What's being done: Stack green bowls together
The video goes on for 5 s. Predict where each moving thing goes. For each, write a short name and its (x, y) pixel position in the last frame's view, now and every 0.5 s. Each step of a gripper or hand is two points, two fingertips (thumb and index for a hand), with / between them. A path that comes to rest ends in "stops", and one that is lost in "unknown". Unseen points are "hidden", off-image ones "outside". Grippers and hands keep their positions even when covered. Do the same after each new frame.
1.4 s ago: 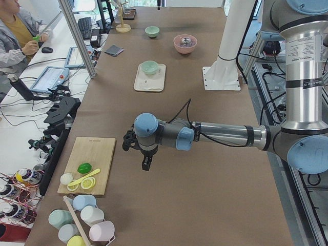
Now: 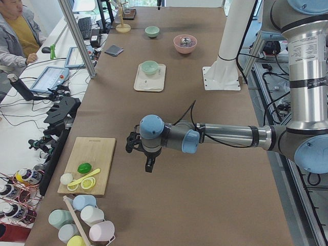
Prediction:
green bowl: (152, 32) (152, 32) (152, 32) (152, 32) (152, 32) (152, 32) (152, 32) (146, 34) (143, 39) (145, 50) (147, 59)
robot's left gripper: (150, 169)/(155, 151) (151, 167)/(155, 150) (150, 166)/(155, 149) (150, 166)/(155, 149) (150, 167)/(155, 150) (150, 166)/(155, 149) (149, 165)/(153, 148) (149, 160)/(152, 143) (150, 150)/(152, 136) (148, 146)/(149, 133) (148, 145)/(149, 132)
robot's right gripper: (159, 10)/(158, 6) (159, 10)/(158, 6) (159, 12)/(158, 8) (155, 20)/(155, 16) (152, 27)/(152, 23) (153, 29)/(153, 26) (152, 29)/(152, 28) (147, 28)/(147, 28) (144, 36)/(144, 36) (147, 50)/(147, 50) (150, 56)/(150, 56)

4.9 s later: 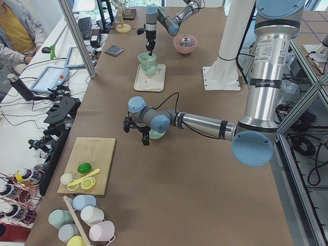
green bowl: (147, 59) (148, 61) (148, 63) (149, 65) (149, 65) (149, 66) (149, 66) (149, 66) (149, 66) (149, 66) hidden
green bowl: (156, 131) (156, 131) (156, 131) (156, 131) hidden hidden hidden hidden hidden (150, 60) hidden
robot's left gripper: (148, 144)/(149, 131) (149, 145)/(150, 133) (150, 144)/(151, 132) (153, 144)/(154, 133) (154, 133)/(154, 132) (149, 117)/(149, 117) (151, 88)/(151, 88) (157, 73)/(157, 72) (155, 68)/(155, 67) (152, 67)/(152, 67) (151, 68)/(150, 67)
robot's right gripper: (150, 56)/(150, 55) (150, 58)/(150, 57) (150, 59)/(151, 59) (150, 59)/(151, 58) (147, 53)/(151, 50) (147, 42)/(151, 39) (151, 32)/(152, 28) (153, 25)/(153, 21) (154, 23)/(154, 19) stops

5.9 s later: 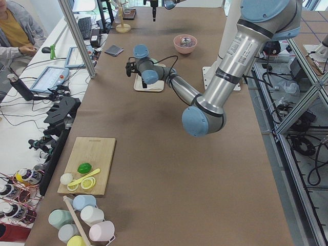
hand on the left: (33, 46)/(36, 50) outside outside outside outside (5, 10)/(6, 7) (7, 11)/(6, 7) (9, 12)/(7, 7) (9, 13)/(6, 8) (7, 14)/(5, 10) outside
hand on the right: (33, 48)/(32, 52) outside outside outside outside outside outside (33, 26)/(35, 28) (42, 29)/(45, 29) (50, 32)/(55, 31) (50, 33)/(54, 34)
robot's left gripper: (146, 88)/(146, 76) (145, 128)/(150, 116) (151, 171)/(158, 156) (152, 184)/(158, 168) (151, 180)/(155, 162) (150, 181)/(154, 163) (151, 179)/(154, 162) (151, 178)/(155, 160) (153, 179)/(156, 161) stops
robot's right gripper: (154, 21)/(154, 17) (154, 19)/(154, 15) (155, 17)/(155, 13) (154, 14)/(154, 10) (154, 11)/(154, 8) stops

